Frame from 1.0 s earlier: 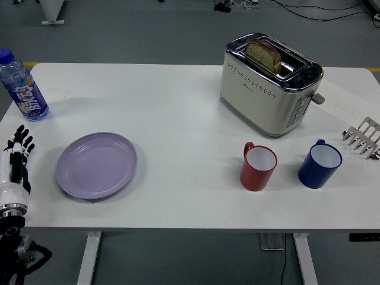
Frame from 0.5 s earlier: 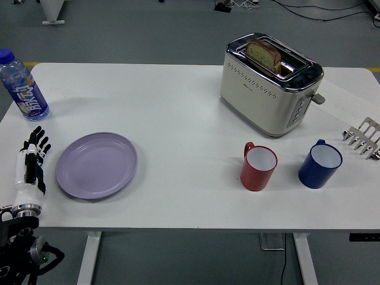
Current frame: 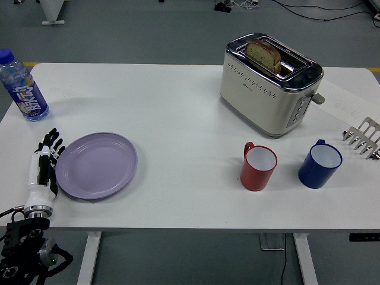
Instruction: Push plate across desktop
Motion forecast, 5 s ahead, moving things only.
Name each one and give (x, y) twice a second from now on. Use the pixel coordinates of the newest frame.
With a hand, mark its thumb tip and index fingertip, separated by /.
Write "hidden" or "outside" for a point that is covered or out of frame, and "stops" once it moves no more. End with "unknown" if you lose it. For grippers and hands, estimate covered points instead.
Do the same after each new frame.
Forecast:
purple plate: (97, 166) (104, 164) (112, 164) (128, 166) (145, 170) (159, 176) (172, 183) (177, 186) stops
black and white robot hand: (47, 136)/(55, 129) (56, 137)/(64, 129) (65, 137)/(72, 129) (83, 136)/(91, 128) (101, 139)/(110, 131) (116, 141)/(125, 132) (129, 143)/(140, 135) (136, 147)/(146, 138) (113, 133)/(123, 124) (64, 119)/(77, 111) (2, 109)/(17, 103)

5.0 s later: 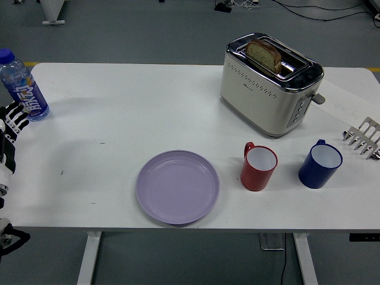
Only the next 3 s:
black and white robot hand: (2, 109)/(17, 103) (0, 113)/(2, 107) (0, 118)/(8, 111) (0, 122)/(8, 115) (0, 121)/(9, 114) (0, 121)/(4, 113) (0, 123)/(1, 115)

